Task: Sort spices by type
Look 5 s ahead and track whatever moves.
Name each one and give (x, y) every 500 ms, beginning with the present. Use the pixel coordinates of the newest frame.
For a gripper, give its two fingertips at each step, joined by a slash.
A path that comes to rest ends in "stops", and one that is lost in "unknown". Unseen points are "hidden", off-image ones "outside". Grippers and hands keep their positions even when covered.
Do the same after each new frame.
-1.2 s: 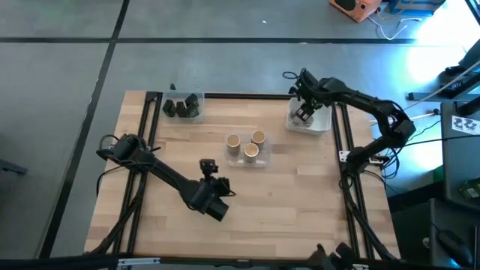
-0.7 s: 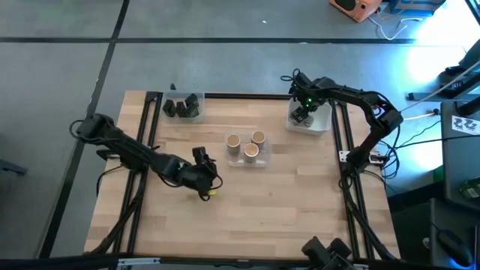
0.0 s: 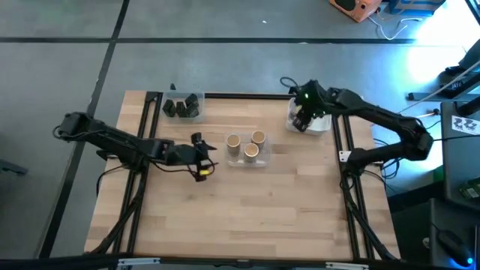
robot's left gripper: (218, 151)/(219, 164) (207, 148)/(210, 159) (201, 151)/(202, 155) (197, 150)/(198, 151) (190, 153)/(190, 153) stops
robot's right gripper: (298, 115)/(303, 109) (284, 138)/(284, 137) (292, 144)/(292, 143) (300, 145)/(300, 145) stops

